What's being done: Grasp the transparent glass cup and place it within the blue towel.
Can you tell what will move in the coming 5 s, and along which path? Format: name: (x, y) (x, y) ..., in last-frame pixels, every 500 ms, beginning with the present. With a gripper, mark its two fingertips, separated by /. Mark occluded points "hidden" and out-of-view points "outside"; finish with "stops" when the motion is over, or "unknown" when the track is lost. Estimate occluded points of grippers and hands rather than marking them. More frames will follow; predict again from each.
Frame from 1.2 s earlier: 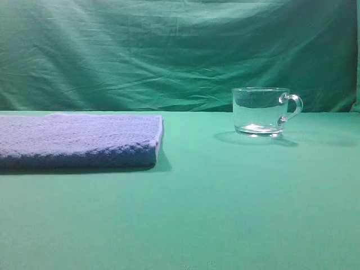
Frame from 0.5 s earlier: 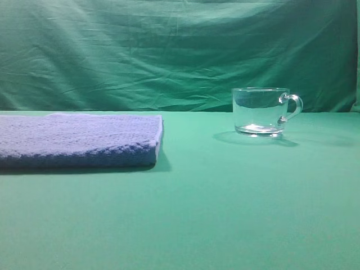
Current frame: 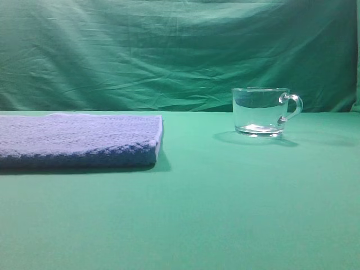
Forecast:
transparent glass cup: (265, 112) (265, 112) (265, 112) (265, 112) (265, 112) (265, 112) (264, 112) (253, 105) (244, 79) (127, 71) (71, 95)
black robot gripper: outside outside outside outside outside (303, 79)/(352, 66) (277, 125)/(313, 111) (275, 130)/(286, 126) (265, 100)/(274, 97) (151, 98)/(161, 96) (91, 120)/(103, 118)

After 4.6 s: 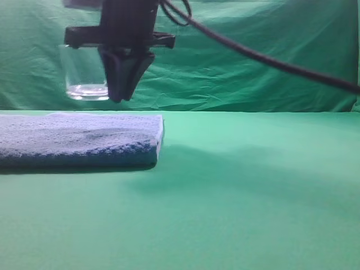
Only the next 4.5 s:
transparent glass cup: (91, 73) (63, 104) (59, 108) stops
black robot gripper: (116, 102)/(126, 100) (81, 127)/(94, 125) (88, 83)/(111, 82) outside outside outside outside outside outside outside

